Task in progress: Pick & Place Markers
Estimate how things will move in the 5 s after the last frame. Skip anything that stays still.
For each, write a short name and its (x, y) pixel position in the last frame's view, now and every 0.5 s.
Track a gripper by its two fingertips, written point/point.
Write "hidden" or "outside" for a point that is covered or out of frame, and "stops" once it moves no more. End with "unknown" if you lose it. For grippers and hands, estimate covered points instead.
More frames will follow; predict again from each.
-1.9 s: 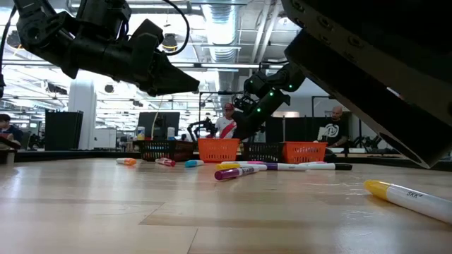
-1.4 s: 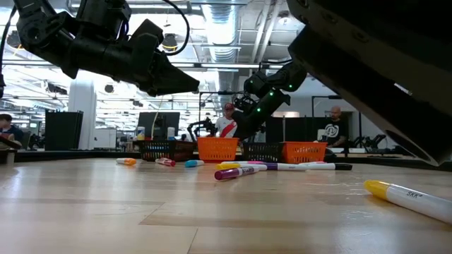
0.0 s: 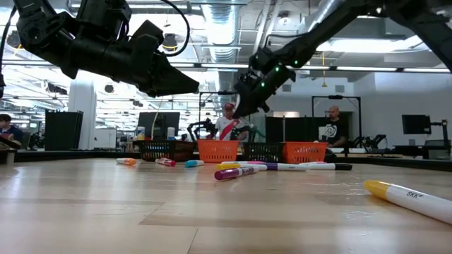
magenta marker: (238, 172) (238, 172) (238, 172) (238, 172) (238, 172) (238, 172) (238, 172) (239, 172) (234, 171) (240, 171) (255, 136)
robot's left gripper: (197, 90)/(198, 87) (196, 92)/(197, 89) (196, 92)/(197, 89) (195, 94)/(196, 91) (184, 119)/(185, 118) (182, 125)/(183, 124) (183, 125)/(184, 122) (185, 133)/(186, 128) (188, 127)/(189, 120) stops
robot's right gripper: (233, 118)/(234, 118) (239, 125)/(240, 126) (242, 132)/(245, 133) (242, 112)/(244, 114) (259, 68)/(260, 70) (264, 92)/(260, 92) (244, 136)/(239, 134) (247, 150)/(240, 148) (245, 174)/(238, 172) (245, 179)/(243, 178) (258, 143)/(256, 143)

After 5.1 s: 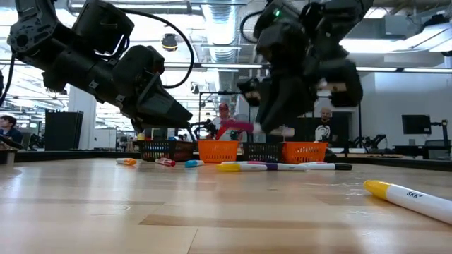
magenta marker: (258, 128) (249, 85) (243, 91) (249, 124) (253, 136) (255, 140) hidden hidden hidden hidden hidden
robot's left gripper: (189, 126)/(190, 119) (189, 126)/(190, 119) (189, 126)/(190, 119) (189, 126)/(190, 119) (189, 126)/(190, 119) (189, 126)/(190, 119) (188, 127)/(190, 120) (170, 153)/(169, 155) (166, 132)/(164, 136) (178, 132)/(176, 134) (173, 156)/(169, 160)
robot's right gripper: (262, 130)/(259, 130) (249, 79)/(247, 79) (241, 91)/(242, 92) (246, 128)/(247, 129) (252, 138)/(254, 138) (254, 142)/(257, 143) (251, 113)/(255, 114) (261, 47)/(262, 50) (295, 20)/(292, 23) (291, 39)/(288, 41) (291, 45)/(287, 47)

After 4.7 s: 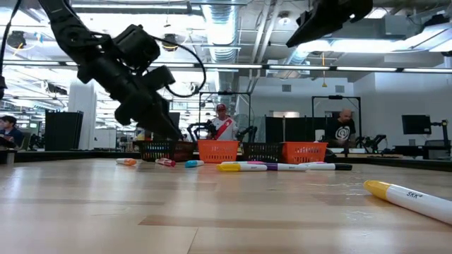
red marker: (165, 162) (163, 162) (160, 159) (156, 156) (153, 152) (172, 89) (192, 25) (197, 14) (198, 15) (198, 17) (199, 20)
orange marker: (126, 162) (126, 162) (113, 162) (97, 163) (81, 164) stops
robot's left gripper: (181, 137)/(178, 139) (172, 158)/(168, 162) (163, 165)/(159, 168) (161, 167)/(159, 168) (183, 149)/(183, 149) (218, 77)/(218, 76) outside outside outside outside outside
robot's right gripper: (291, 44)/(287, 45) (291, 45)/(287, 47) (291, 45)/(287, 47) (291, 45)/(287, 47) (290, 46)/(287, 49) (272, 54)/(270, 56) (258, 49)/(256, 52) (203, 9)/(201, 15) (195, 0)/(193, 8) (195, 9)/(194, 11) (195, 10)/(194, 11)

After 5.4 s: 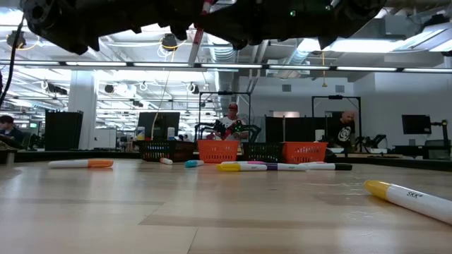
red marker: (201, 28) (211, 49) (226, 74) (254, 101) (255, 126) (260, 127) hidden hidden hidden hidden hidden
robot's left gripper: outside (203, 9)/outside (192, 50)/(193, 44) (185, 78)/(188, 74) stops
robot's right gripper: (196, 22)/(195, 23) (200, 52)/(200, 54) (221, 81)/(221, 82) (251, 106)/(252, 106) (254, 134)/(255, 134) (257, 132)/(258, 132) (256, 132)/(258, 133) (256, 115)/(258, 116) (276, 81)/(276, 83) (311, 95)/(310, 97) (321, 136)/(319, 136)

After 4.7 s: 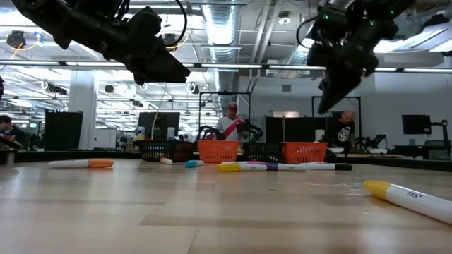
black marker: (328, 167) (328, 167) (328, 167) (328, 167) (328, 167) (329, 167) (330, 164) (310, 143) (266, 101) (236, 74) (225, 57)
robot's left gripper: (186, 80)/(188, 75) (186, 80)/(189, 75) (187, 79)/(188, 73) (187, 79)/(189, 73) (187, 79)/(188, 73) (187, 79)/(188, 73) (187, 79)/(188, 73) (187, 79)/(189, 73) (187, 79)/(189, 73) (187, 78)/(189, 71) (204, 63)/(205, 60)
robot's right gripper: (321, 112)/(319, 113) (319, 150)/(319, 150) (312, 153)/(312, 152) (328, 160)/(327, 159) (333, 162)/(331, 161) (336, 171)/(334, 170) (335, 170)/(333, 170) (326, 156)/(324, 156) (258, 91)/(258, 92) (234, 81)/(234, 82) (223, 57)/(223, 58)

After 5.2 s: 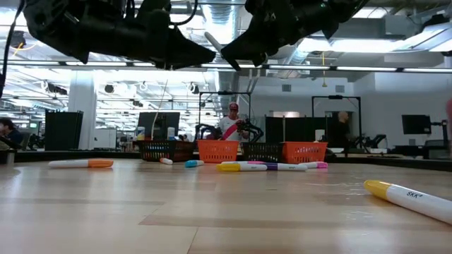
black marker: (222, 51) (221, 47) (221, 47) (220, 53) (210, 71) (202, 90) hidden hidden hidden hidden hidden
robot's left gripper: (213, 58)/(215, 56) (214, 40)/(217, 34) (215, 36)/(216, 35) (215, 39)/(216, 38) (210, 55)/(211, 55) (203, 84)/(204, 83) (212, 114)/(214, 114) (213, 115)/(217, 113) (215, 119)/(220, 118) (217, 95)/(220, 93) (206, 90)/(209, 88)
robot's right gripper: (222, 54)/(222, 56) (220, 48)/(220, 50) (220, 48)/(219, 49) (220, 53)/(219, 55) (235, 82)/(236, 85) (251, 100)/(251, 101) (258, 106)/(255, 104) (258, 106)/(256, 105) (302, 139)/(300, 137) (283, 139)/(281, 139) (294, 176)/(289, 174)

